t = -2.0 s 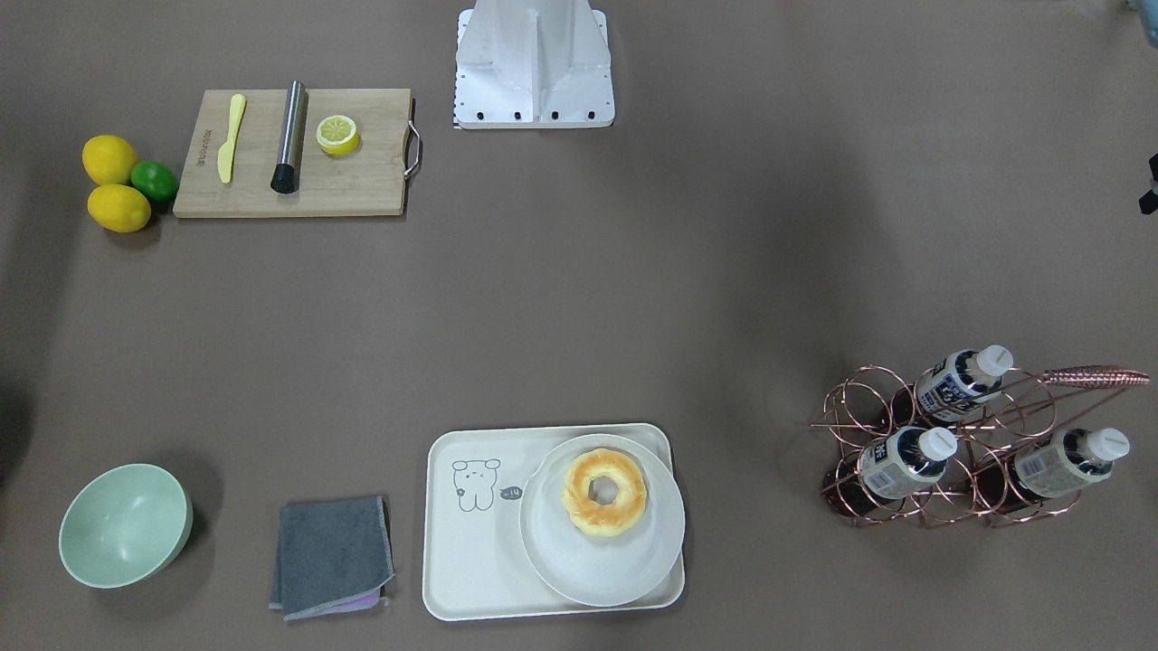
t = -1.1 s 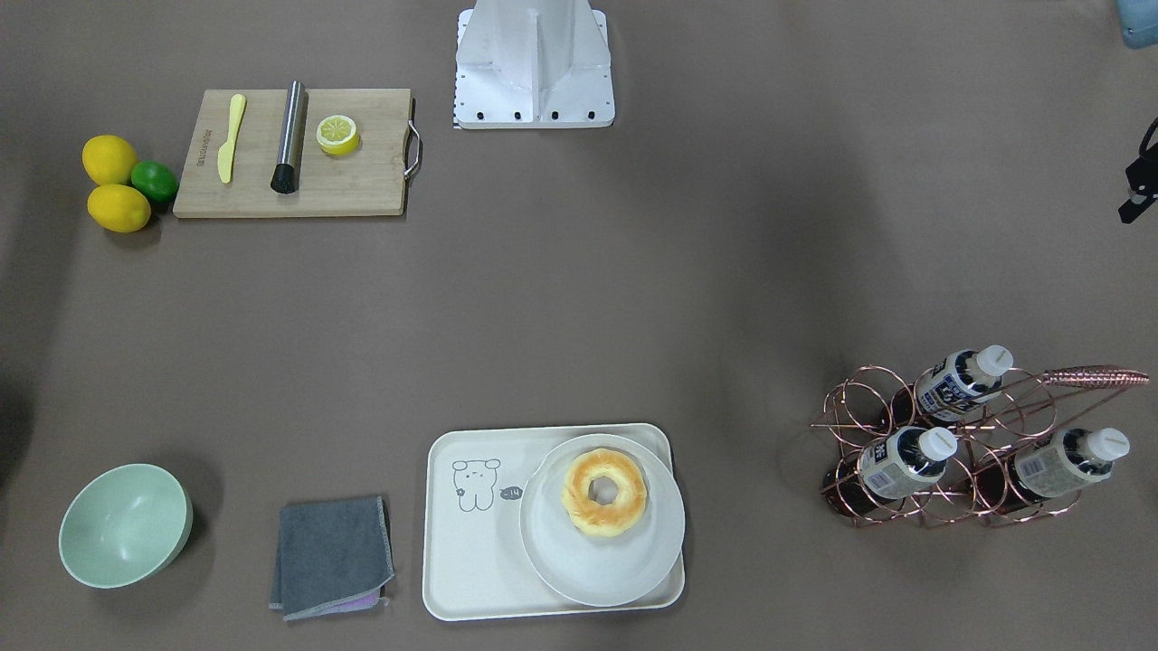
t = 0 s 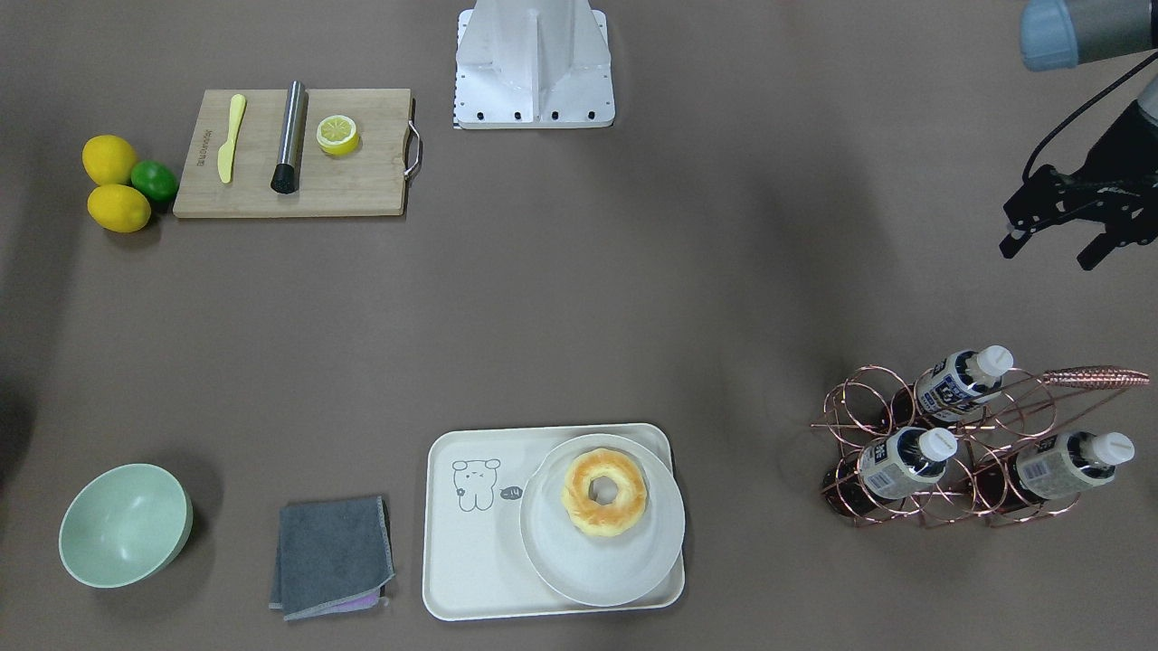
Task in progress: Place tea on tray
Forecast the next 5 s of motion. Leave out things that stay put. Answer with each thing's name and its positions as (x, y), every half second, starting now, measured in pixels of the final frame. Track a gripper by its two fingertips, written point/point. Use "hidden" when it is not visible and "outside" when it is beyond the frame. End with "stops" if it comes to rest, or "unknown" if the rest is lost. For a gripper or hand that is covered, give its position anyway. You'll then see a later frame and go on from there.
dark tea bottle with white cap: (948, 391) (948, 391) (948, 391) (948, 391) (948, 391) (959, 385) (971, 379) (991, 364) (947, 328) (854, 301) (720, 277)
robot's left gripper: (1087, 264)/(1013, 252) (1029, 307)/(957, 298) (1018, 350)/(948, 339) (1011, 356)/(951, 346) (1022, 361)/(962, 350) (1007, 365)/(976, 359) (1009, 365)/(981, 360) (1063, 334)/(1033, 327) (1101, 255)/(1066, 247) (980, 244)/(944, 239) (718, 216)/(685, 214)

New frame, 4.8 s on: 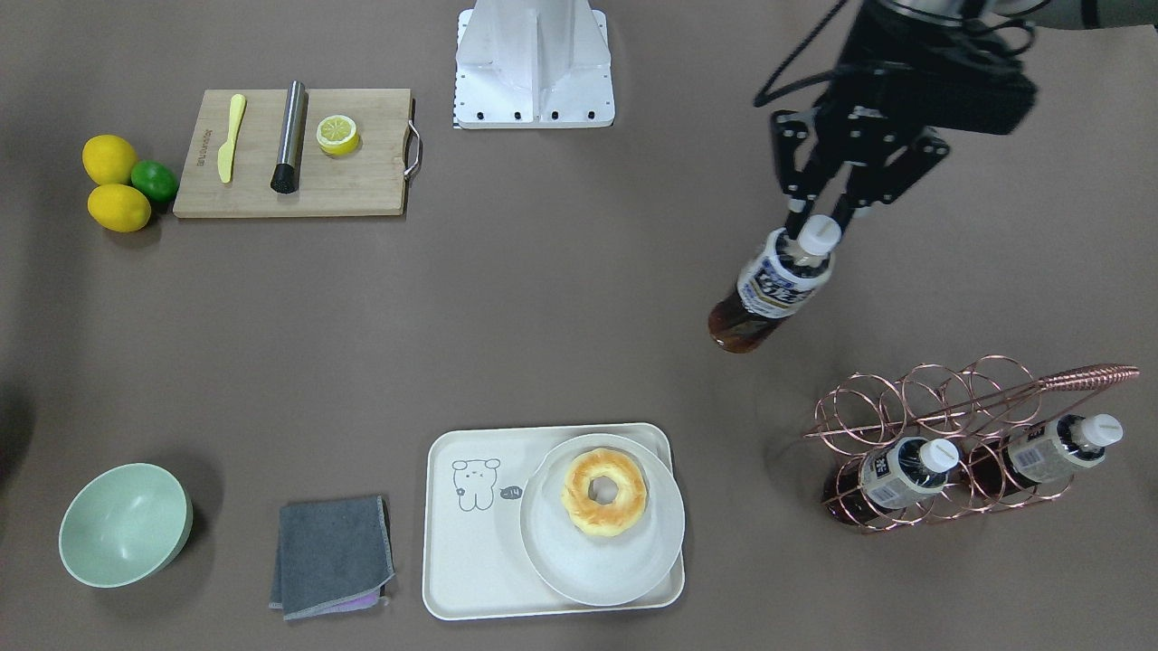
dark tea bottle with white cap: (771, 288) (665, 265) (560, 243) (541, 239) stops
robot's left gripper: (837, 239)/(804, 235) (624, 197)/(595, 197) (560, 197)/(533, 196) (554, 205)/(529, 203) (563, 202)/(521, 199) (617, 201)/(540, 191) (786, 233)/(703, 219) (904, 249)/(818, 229) (929, 254)/(843, 231) stops
robot's right gripper: outside outside outside outside outside outside (144, 209)/(76, 195) (422, 167)/(345, 149) (536, 163)/(456, 157) (571, 187)/(499, 188) (568, 196)/(512, 199)

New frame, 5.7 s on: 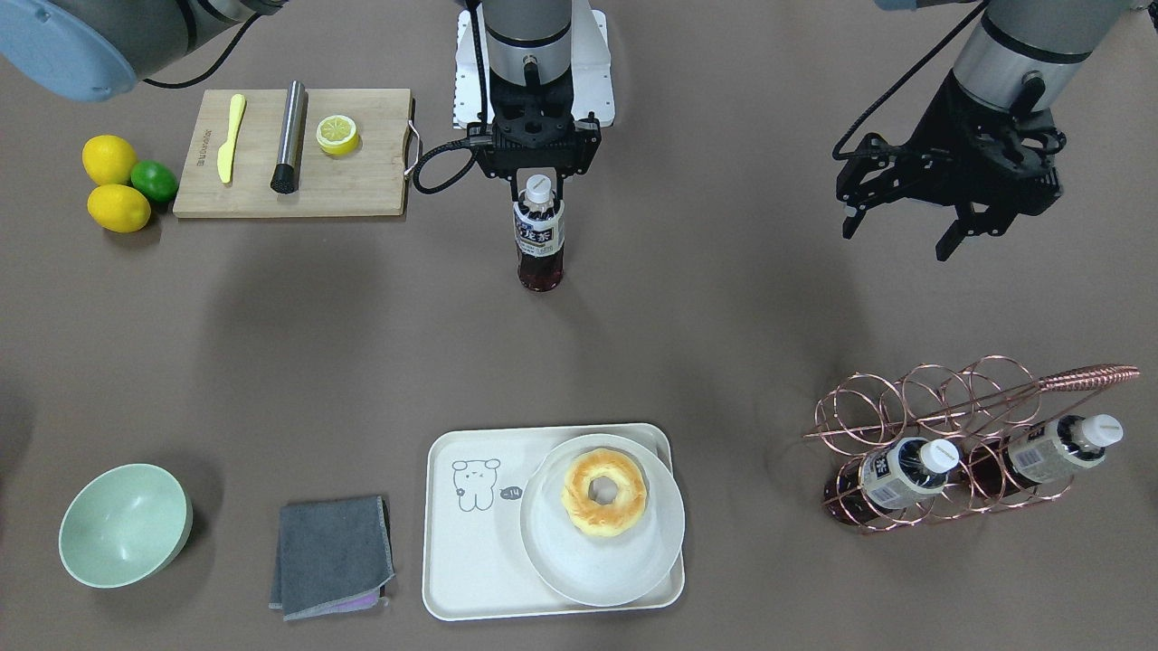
dark tea bottle with white cap: (539, 237) (509, 327) (479, 418) (455, 490) (445, 517) (447, 521) (456, 512) (464, 503) stops
robot's left gripper: (936, 255)/(849, 234) (935, 254)/(848, 235) (933, 253)/(846, 234) (930, 253)/(843, 235) (933, 256)/(845, 238) (939, 258)/(851, 241) (942, 259)/(853, 242) (941, 259)/(852, 241) (979, 264)/(887, 250) (1150, 263)/(1045, 250) outside
robot's right gripper: (556, 197)/(518, 199) (548, 203)/(522, 204) (502, 304)/(471, 304) (450, 486)/(416, 485) (446, 508)/(412, 508) (467, 493)/(434, 494) (472, 493)/(439, 494) (492, 489)/(421, 491) (410, 463)/(307, 468) (137, 394)/(26, 413) outside

